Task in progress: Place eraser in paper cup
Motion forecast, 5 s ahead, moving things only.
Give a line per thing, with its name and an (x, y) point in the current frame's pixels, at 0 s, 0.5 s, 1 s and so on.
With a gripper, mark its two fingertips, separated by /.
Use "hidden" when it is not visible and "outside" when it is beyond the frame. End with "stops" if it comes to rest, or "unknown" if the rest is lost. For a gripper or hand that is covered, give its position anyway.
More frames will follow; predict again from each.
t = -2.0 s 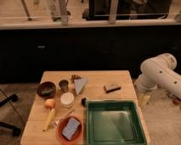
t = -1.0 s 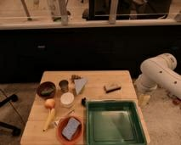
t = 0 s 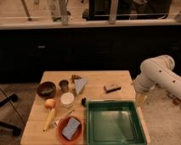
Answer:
robot's right gripper: (136, 105)/(131, 85) (133, 105)/(128, 86) (129, 106)/(124, 87) (124, 105)/(120, 86) (121, 105)/(117, 86) (118, 105)/(114, 87) (113, 105)/(110, 87) (111, 105)/(108, 87) (112, 105)/(109, 88) (111, 105)/(109, 88) (111, 104)/(109, 89)

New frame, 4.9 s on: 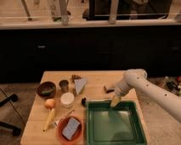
robot's right gripper: (111, 104)/(109, 89) (112, 104)/(110, 88) (112, 104)/(111, 88) (111, 101)/(110, 84) (112, 95)/(110, 78) (112, 92)/(110, 76) (111, 95)/(110, 78) (110, 95)/(110, 80) (111, 96)/(110, 80) (112, 96)/(111, 81) (113, 97)/(112, 82)

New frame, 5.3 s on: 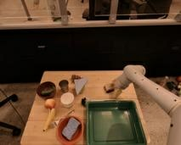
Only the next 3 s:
robot's right gripper: (112, 97)/(112, 82) (113, 95)/(112, 85) (113, 94)/(113, 87) (113, 96)/(110, 81) (114, 94)/(111, 80) (117, 95)/(114, 81) (115, 94)/(112, 83)

